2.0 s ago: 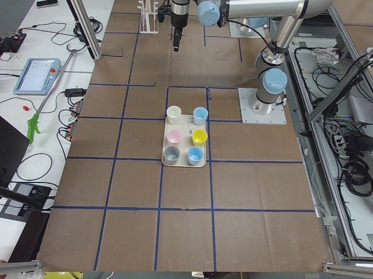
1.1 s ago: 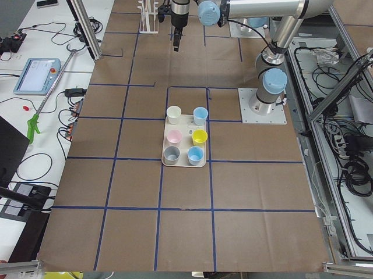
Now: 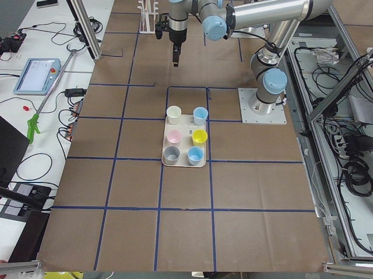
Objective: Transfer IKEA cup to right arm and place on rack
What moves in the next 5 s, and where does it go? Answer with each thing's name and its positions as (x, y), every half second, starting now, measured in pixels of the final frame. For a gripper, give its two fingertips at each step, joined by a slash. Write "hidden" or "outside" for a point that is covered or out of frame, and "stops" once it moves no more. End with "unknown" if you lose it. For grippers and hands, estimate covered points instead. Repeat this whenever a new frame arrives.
cream plastic cup: (174, 115) (174, 115) (174, 115) (174, 115) (174, 115) (174, 115) (174, 115) (170, 103) (165, 90) (158, 73) (151, 57)
robot's left gripper: (176, 65)/(178, 53) (179, 87)/(181, 74) (179, 98)/(180, 85) (176, 109)/(177, 96) (175, 115)/(176, 102) (175, 116)/(176, 103) (176, 113)/(176, 110) (176, 107)/(176, 106) (168, 87)/(168, 87) (155, 62)/(155, 62) (142, 43)/(143, 43)
robot's right gripper: outside outside outside outside outside outside outside (184, 1)/outside (181, 1)/outside (174, 3)/outside outside/(165, 0)

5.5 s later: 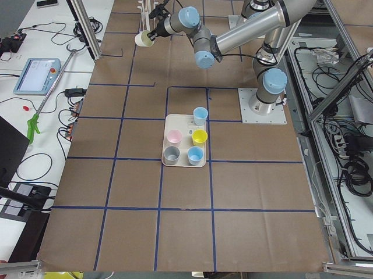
cream plastic cup: (144, 39) (154, 34) (156, 33) stops
robot's left gripper: (152, 35)/(152, 35) (160, 31)/(160, 31) (160, 30)/(161, 30) stops
robot's right gripper: outside/(165, 5) outside/(166, 11) (158, 3)/(165, 15) (159, 14)/(166, 25) (159, 19)/(166, 31) (155, 22)/(162, 33) (154, 24)/(162, 34) (153, 28)/(160, 38) stops

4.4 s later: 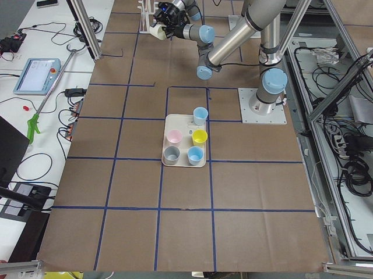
cream plastic cup: (158, 32) (158, 32) (158, 32) (159, 31) (156, 26) (153, 22) hidden hidden hidden hidden hidden
robot's left gripper: (163, 28)/(163, 28) (163, 28)/(163, 28) (162, 29)/(164, 27) (161, 29)/(165, 25) (162, 29)/(168, 23) (161, 34)/(169, 25) (159, 40)/(166, 29) (156, 52)/(160, 40) (161, 54)/(163, 42) (167, 54)/(169, 43) (171, 50)/(171, 38)
robot's right gripper: (153, 28)/(160, 38) (152, 28)/(159, 38) (153, 30)/(158, 38) (153, 30)/(159, 38) (150, 25)/(156, 33) (142, 11)/(147, 20) outside/(140, 5) outside outside outside outside

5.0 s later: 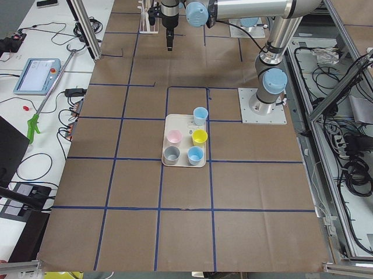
cream plastic cup: hidden hidden (139, 1) (139, 1) (138, 2) (137, 3) (137, 4) (138, 8) (140, 13) stops
robot's left gripper: (170, 50)/(171, 38) (176, 52)/(176, 40) (182, 68)/(182, 56) (193, 90)/(194, 77) (204, 98)/(203, 84) (204, 104)/(204, 91) (200, 113)/(200, 100) (200, 116)/(200, 103) (200, 117)/(200, 104) (200, 116)/(200, 104) (200, 113)/(201, 110)
robot's right gripper: outside outside outside (135, 1)/outside (135, 3)/outside (134, 2)/outside (134, 3)/outside (134, 5)/(133, 0) (135, 5)/outside outside outside

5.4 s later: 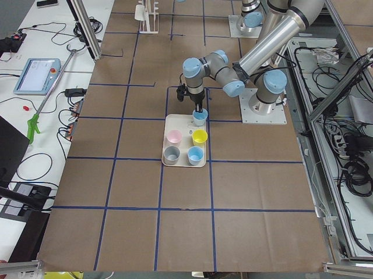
light blue plastic cup: (200, 117) (184, 103) (168, 90) (152, 76) (141, 65) (130, 55) (137, 45) (146, 36) (149, 33) (151, 32) (152, 31)
robot's left gripper: (201, 113)/(201, 112) (194, 101)/(194, 100) (178, 80)/(178, 80) (158, 71)/(158, 71) (142, 63)/(142, 63) (135, 52)/(135, 51) (142, 37)/(142, 37) (152, 34)/(152, 33) (156, 29)/(156, 28) stops
robot's right gripper: outside outside/(144, 3) outside/(152, 12) outside/(156, 14) (152, 0)/(157, 15) outside/(157, 14) (154, 2)/(159, 17) (154, 5)/(160, 20) (153, 9)/(160, 22) (152, 12)/(158, 25) (152, 18)/(158, 31)

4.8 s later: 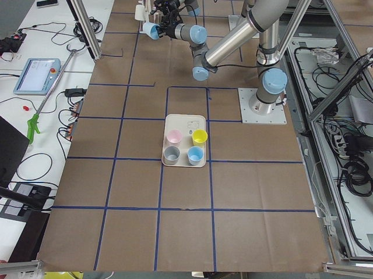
light blue plastic cup: (152, 31) (152, 31) (152, 31) (152, 31) (152, 31) (152, 31) (152, 31) (151, 31) (150, 27) (148, 24) (142, 13)
robot's left gripper: (157, 28)/(157, 28) (157, 28)/(157, 28) (157, 28)/(157, 28) (157, 28)/(157, 28) (157, 28)/(157, 28) (157, 28)/(157, 28) (157, 28)/(157, 28) (157, 28)/(157, 27) (153, 31)/(161, 24) (155, 34)/(165, 25) (157, 46)/(165, 35)
robot's right gripper: (152, 17)/(158, 29) (151, 21)/(157, 33) (149, 24)/(155, 35) (146, 25)/(153, 36) (145, 25)/(152, 36) (145, 26)/(152, 37) (146, 28)/(152, 38) (146, 29)/(152, 37) (146, 29)/(151, 37) (142, 22)/(147, 31) (134, 6)/(138, 16)

